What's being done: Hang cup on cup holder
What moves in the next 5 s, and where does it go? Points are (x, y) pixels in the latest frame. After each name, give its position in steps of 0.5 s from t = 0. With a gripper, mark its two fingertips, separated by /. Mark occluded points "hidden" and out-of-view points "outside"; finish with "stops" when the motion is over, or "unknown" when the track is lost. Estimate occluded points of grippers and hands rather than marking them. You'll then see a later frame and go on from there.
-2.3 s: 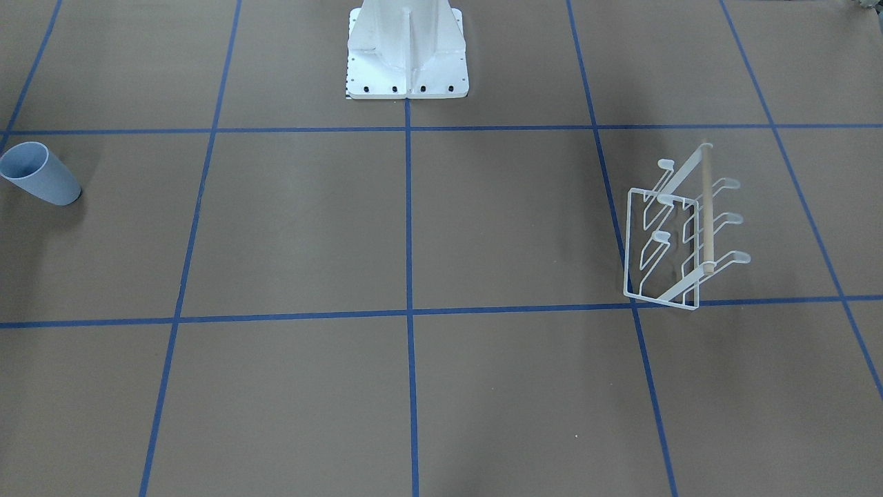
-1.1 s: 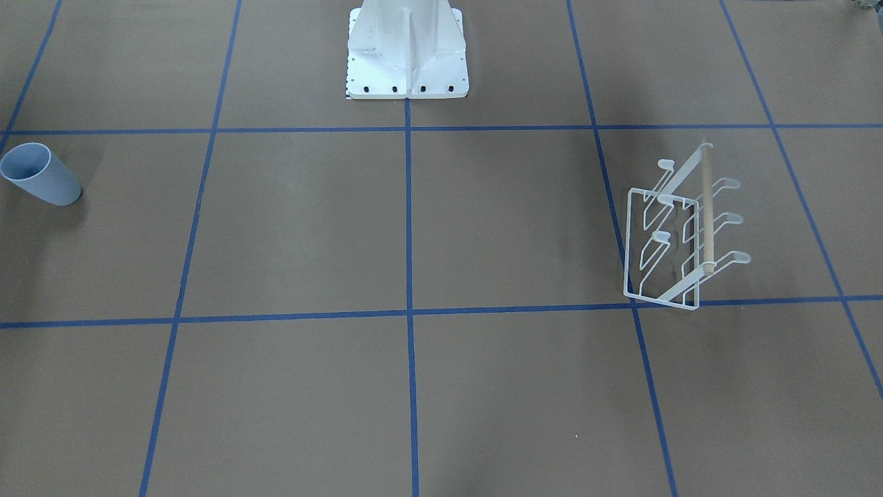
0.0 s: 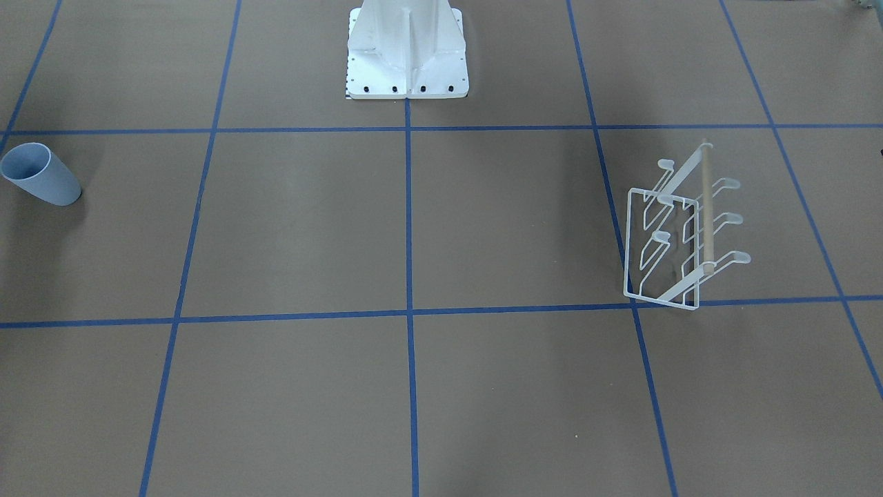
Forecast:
light blue cup: (41, 174) (41, 174) (41, 174) (41, 174) (41, 174) (42, 174) (52, 168) (68, 163) (122, 163) (175, 163) (227, 120)
left gripper: outside outside outside outside outside (33, 164)/(8, 182) (34, 165)/(20, 179) (41, 166)/(37, 177) (90, 167)/(86, 177) (138, 168)/(134, 177) (195, 129)/(192, 137)
right gripper: outside outside outside outside outside outside outside outside outside (775, 220)/(829, 228) (700, 168)/(744, 187)

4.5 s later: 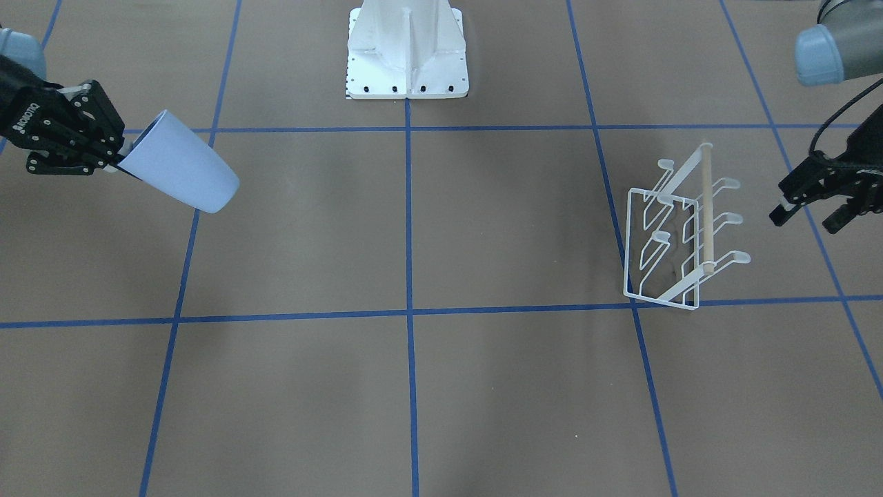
light blue cup: (178, 163) (229, 117) (280, 71) (332, 26) hidden hidden hidden hidden hidden hidden hidden
left gripper: (141, 168)/(137, 177) (198, 127)/(195, 135) (255, 86)/(253, 93) (312, 45)/(311, 52) outside outside outside outside outside outside outside
right gripper: (775, 220)/(829, 228) (696, 166)/(739, 184) (617, 112)/(649, 141) (538, 58)/(559, 97) outside outside outside outside outside outside outside

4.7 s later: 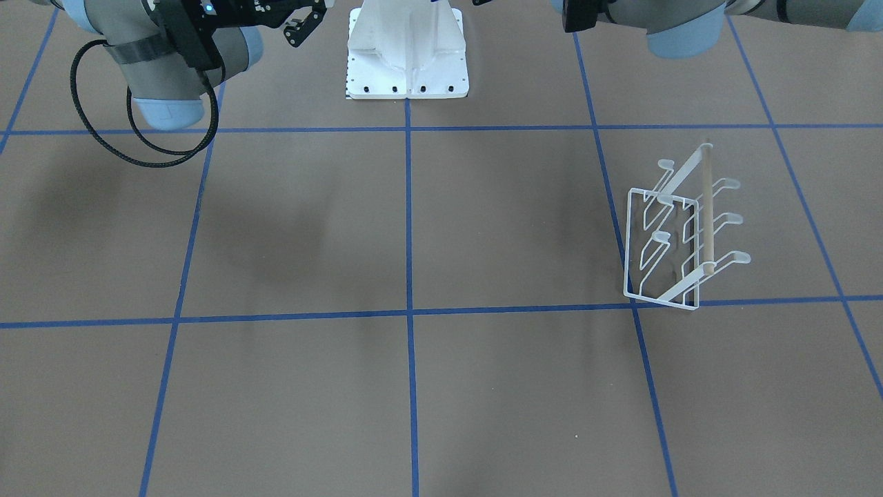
light blue cup: hidden hidden hidden hidden hidden hidden hidden (531, 81) (563, 100) (616, 132) (670, 164)
right gripper: outside outside outside outside outside outside outside (544, 44)/(581, 83) (570, 68)/(612, 99) (616, 108)/(663, 127) (661, 147)/(715, 155)

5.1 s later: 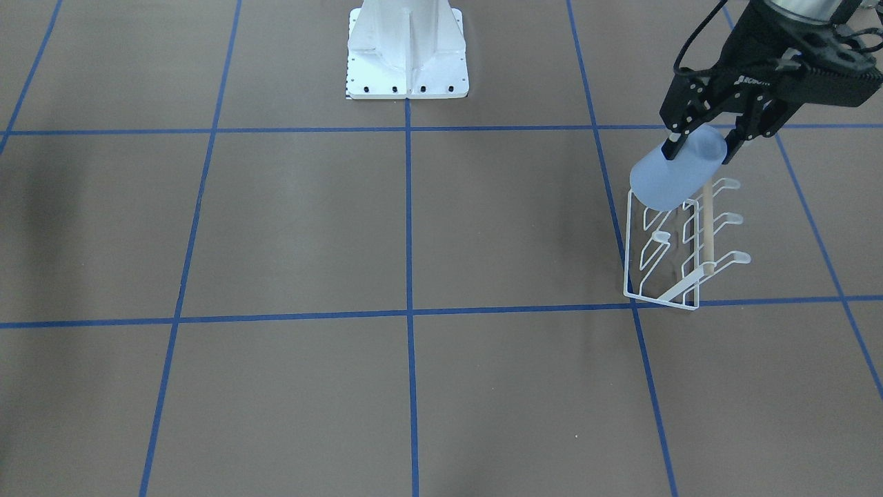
light blue cup: (677, 168) (679, 192) (681, 215) (683, 238) (678, 238) (673, 237) (666, 239) (658, 244) (650, 249) stops
right gripper: (668, 153)/(723, 159) (669, 178)/(722, 183) (670, 204)/(722, 208) (671, 229)/(722, 233) (666, 230)/(716, 233) (661, 230)/(709, 233) (680, 224)/(733, 227) (723, 211)/(785, 214) (766, 198)/(837, 202) outside outside

